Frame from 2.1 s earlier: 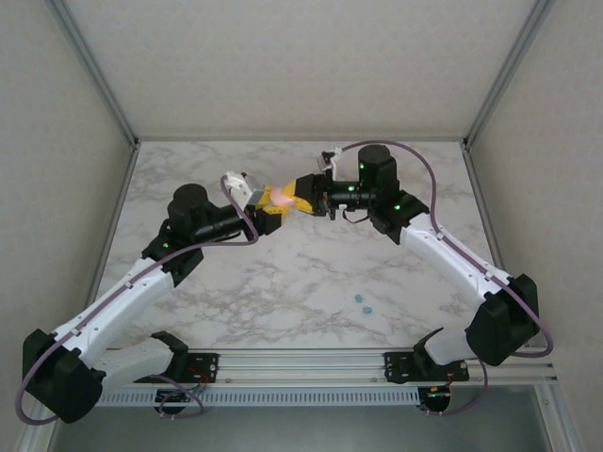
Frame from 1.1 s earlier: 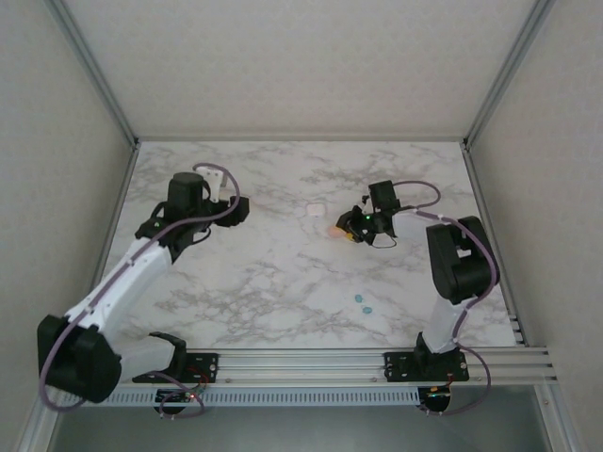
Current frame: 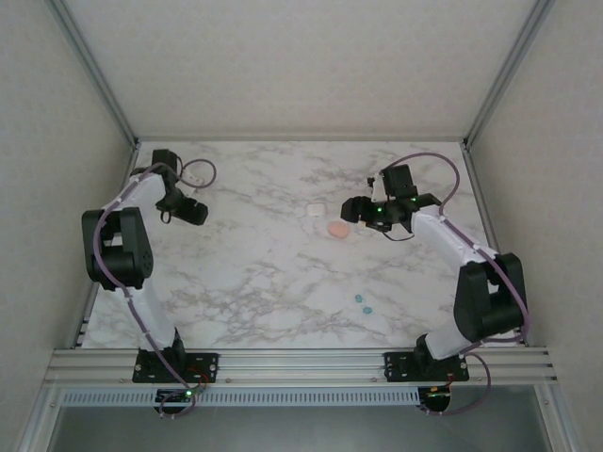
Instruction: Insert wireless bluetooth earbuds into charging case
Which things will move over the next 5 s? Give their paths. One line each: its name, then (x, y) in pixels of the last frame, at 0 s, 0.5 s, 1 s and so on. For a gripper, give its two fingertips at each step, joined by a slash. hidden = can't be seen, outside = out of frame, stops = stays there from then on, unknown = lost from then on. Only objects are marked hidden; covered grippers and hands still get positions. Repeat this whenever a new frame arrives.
blue charging case: hidden (199, 210) hidden hidden (274, 205) (294, 217) (295, 218) (297, 220) (297, 220) (295, 208) (296, 179)
robot's left gripper: (182, 207)/(203, 218) (192, 210)/(206, 222) (195, 208)/(207, 218) (211, 205)/(217, 212) (281, 205)/(283, 218) (295, 216)/(296, 230) (297, 214)/(298, 228) (297, 216)/(298, 230) (296, 215)/(298, 229) (287, 201)/(292, 223) (278, 172)/(286, 194)
robot's right gripper: (343, 212)/(362, 217) (351, 214)/(371, 218) (352, 218)/(372, 223) (348, 216)/(367, 223) (334, 200)/(344, 210) (307, 197)/(317, 206) (295, 210)/(304, 217) (295, 213)/(302, 217) (295, 213)/(301, 217) (298, 206)/(301, 210) (304, 172)/(304, 177)

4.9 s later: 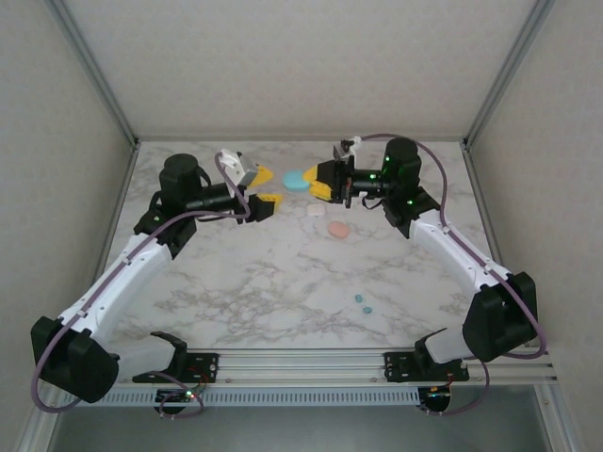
blue charging case: (297, 180) (294, 174) (292, 170) (294, 173) (297, 181) (300, 189) (304, 196) (306, 199) (301, 197) (292, 194) (285, 191)
robot's left gripper: (275, 176)/(283, 198) (292, 171)/(298, 192) (294, 168)/(299, 188) (294, 171)/(298, 184) (298, 186)/(300, 198) (303, 196)/(305, 208) (304, 197)/(307, 209) (305, 205)/(307, 216) (302, 202)/(304, 214) (288, 199)/(293, 211) (282, 195)/(287, 208)
robot's right gripper: (305, 178)/(305, 182) (301, 167)/(300, 172) (301, 168)/(300, 174) (302, 169)/(300, 174) (308, 167)/(314, 178) (311, 207)/(327, 200) (314, 204)/(331, 196) (320, 189)/(340, 185) (326, 184)/(350, 183) (369, 261)/(382, 265) (356, 293)/(369, 292)

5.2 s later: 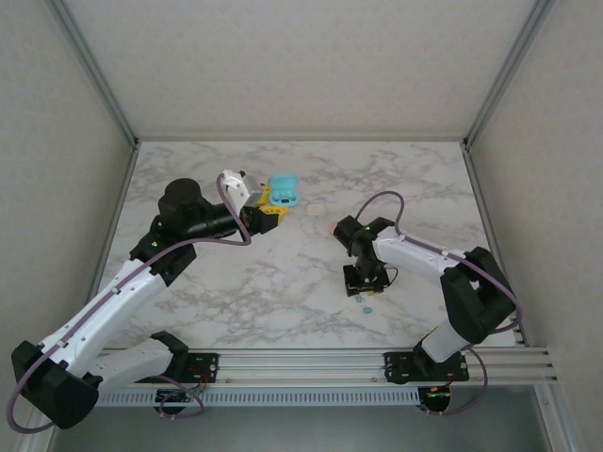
blue charging case: (283, 190) (283, 190) (284, 191) (284, 192) (281, 190) (272, 186) (282, 197) (289, 202) (293, 203) stops
blue earbud: (359, 299) (359, 299) (359, 299) (359, 299) (352, 288) (323, 242) (315, 217) (309, 208) (305, 209) stops
robot's left gripper: (281, 195)/(287, 208) (281, 196)/(287, 208) (282, 197)/(287, 209) (282, 197)/(287, 210) (281, 197)/(287, 209) (269, 189)/(275, 200) (277, 200)/(282, 211) (288, 207)/(292, 220) stops
robot's right gripper: (353, 292)/(365, 291) (352, 295)/(362, 293) (352, 295)/(360, 293) (353, 296)/(360, 294) (350, 293)/(355, 291) (318, 233)/(320, 235) (312, 206)/(313, 209) (304, 200)/(305, 201) stops

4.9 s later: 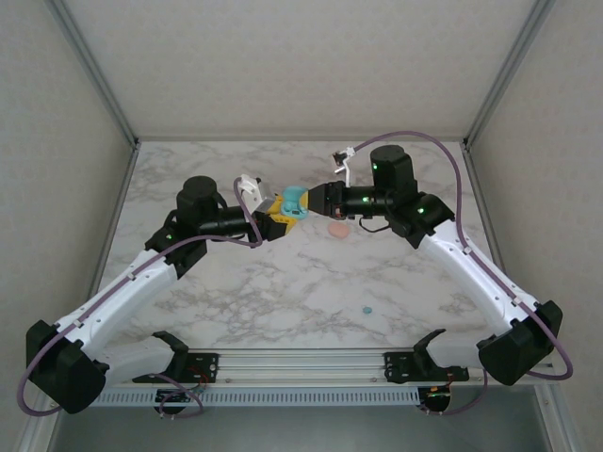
blue earbud: (367, 310) (367, 310) (367, 310) (367, 310) (367, 310) (367, 310) (365, 308) (362, 299) (362, 299) (360, 299) (353, 299)
robot's right gripper: (299, 199)/(303, 200) (302, 198)/(308, 199) (307, 199)/(316, 200) (372, 258)/(386, 265) (364, 299)/(377, 309) (358, 298)/(370, 310) (357, 302)/(368, 311) (352, 288)/(363, 295) (355, 287)/(369, 293) (349, 293)/(362, 297) (343, 293)/(355, 296)

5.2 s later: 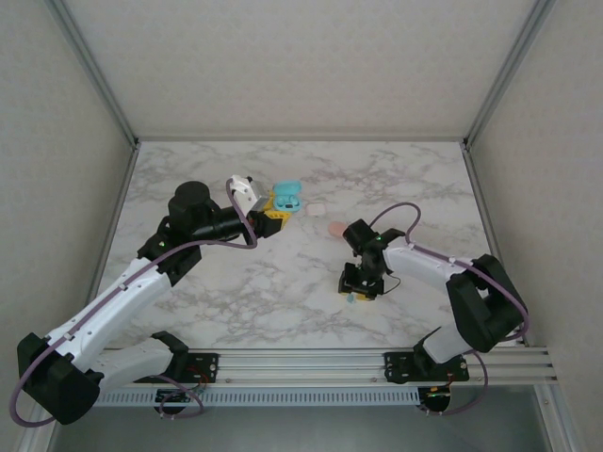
blue earbud: (351, 299) (351, 299) (351, 298) (350, 294) (324, 256) (299, 218) (289, 203) stops
robot's right gripper: (343, 291)/(355, 294) (344, 293)/(355, 294) (346, 294)/(353, 295) (346, 289)/(350, 290) (314, 221)/(318, 223) (290, 194)/(292, 195) (287, 194)/(290, 195) (286, 191)/(289, 192) (286, 192)/(290, 194) (286, 194)/(292, 197) (288, 193)/(296, 197)

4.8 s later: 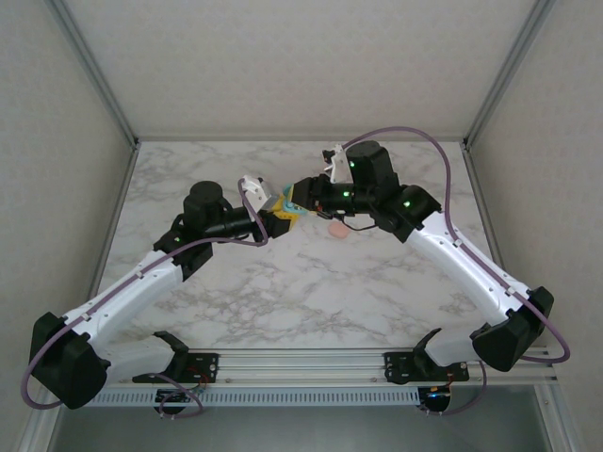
blue charging case: (294, 199) (294, 198) (294, 198) (294, 199) (295, 199) (297, 201) (300, 202) (313, 235) (314, 253) (315, 254) (319, 255)
robot's left gripper: (294, 204)/(298, 215) (293, 203)/(298, 214) (291, 205)/(296, 217) (291, 205)/(296, 217) (293, 199)/(298, 211) (294, 197)/(299, 208) (294, 197)/(301, 214) (265, 190)/(282, 217) (254, 183)/(279, 212) (247, 182)/(276, 213) (242, 181)/(273, 209)
robot's right gripper: (287, 194)/(294, 197) (291, 188)/(300, 191) (313, 170)/(329, 177) (290, 178)/(306, 186) (297, 194)/(307, 204) (290, 191)/(294, 198) (298, 195)/(300, 199) (321, 234)/(325, 238) (310, 244)/(315, 249) (310, 246)/(317, 251) (336, 237)/(354, 245)

